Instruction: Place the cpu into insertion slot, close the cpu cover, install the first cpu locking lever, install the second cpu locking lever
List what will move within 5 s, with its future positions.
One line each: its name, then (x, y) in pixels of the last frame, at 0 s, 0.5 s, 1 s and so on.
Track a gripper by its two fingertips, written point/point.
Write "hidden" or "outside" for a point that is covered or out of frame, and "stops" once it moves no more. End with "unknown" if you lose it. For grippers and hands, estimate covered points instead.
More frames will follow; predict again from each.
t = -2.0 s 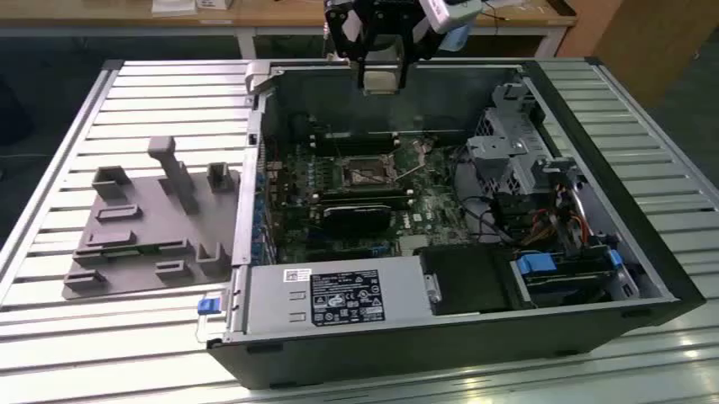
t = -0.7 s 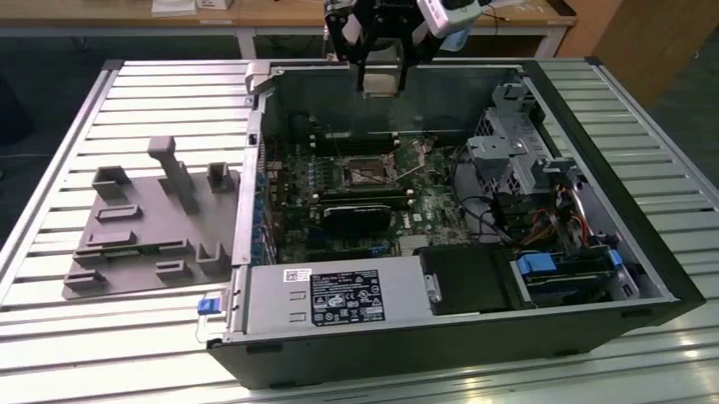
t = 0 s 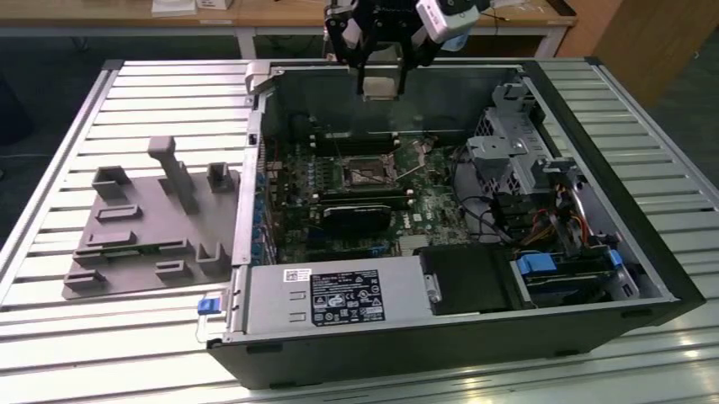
silver square CPU chip: (380, 88) (380, 90) (380, 91) (379, 93) (379, 96) (379, 100) (379, 104) (379, 108) (379, 110) stops
gripper: (395, 101)/(362, 101) (395, 102)/(362, 103) (395, 104)/(362, 104) (394, 107)/(362, 107) (394, 109)/(362, 109) (394, 113)/(362, 112) (394, 117)/(362, 115) (394, 121)/(363, 117) (395, 125)/(364, 119) (395, 127)/(365, 120) (395, 130)/(366, 121)

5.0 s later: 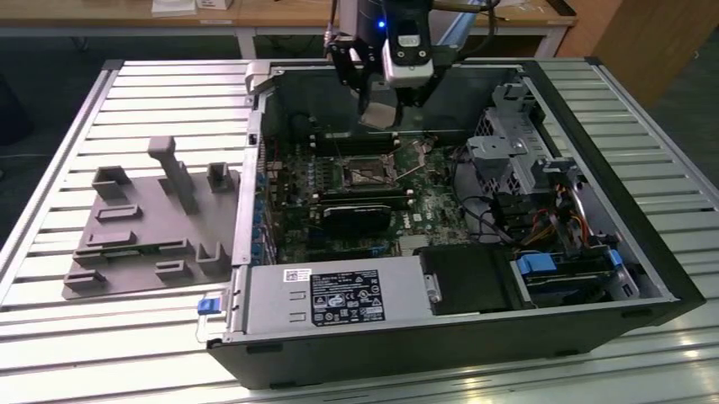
silver square CPU chip: (379, 116) (379, 118) (379, 122) (379, 126) (379, 128) (379, 130) (379, 132) (379, 135) (378, 137) stops
gripper: (395, 130)/(366, 121) (395, 134)/(367, 123) (395, 138)/(369, 126) (395, 142)/(370, 128) (395, 144)/(372, 129) (395, 147)/(373, 131) (394, 150)/(375, 132) (394, 153)/(376, 134) (393, 156)/(378, 136) (392, 159)/(379, 138) (391, 162)/(381, 141)

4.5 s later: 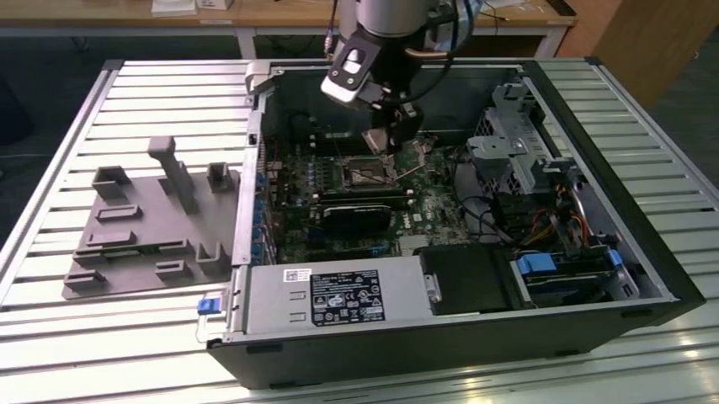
silver square CPU chip: (377, 140) (377, 142) (377, 144) (377, 147) (376, 150) (376, 153) (375, 156) (374, 159) stops
gripper: (392, 159)/(379, 138) (391, 162)/(381, 141) (390, 165)/(382, 143) (388, 167)/(382, 146) (386, 170)/(381, 149) (384, 172)/(379, 151) (383, 175)/(379, 154) (382, 177)/(378, 157) stops

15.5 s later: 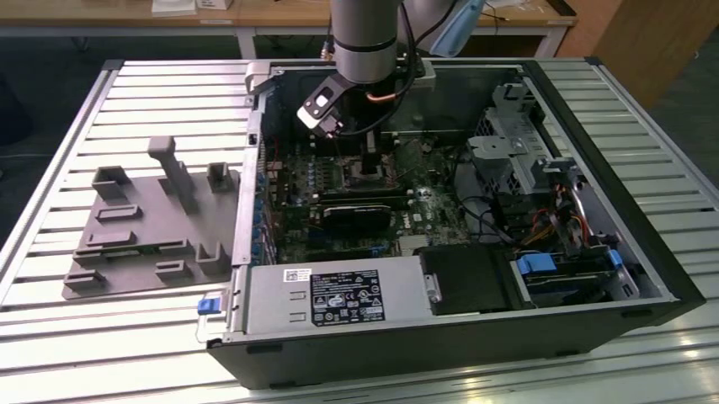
gripper: (370, 180)/(368, 166) (369, 176)/(368, 170) (369, 173)/(369, 173) (369, 173)/(369, 173) (369, 175)/(368, 175) (368, 176)/(368, 176) (368, 176)/(368, 176) (368, 176)/(368, 176) (369, 173)/(369, 173) (369, 168)/(369, 167) (370, 160)/(370, 160)

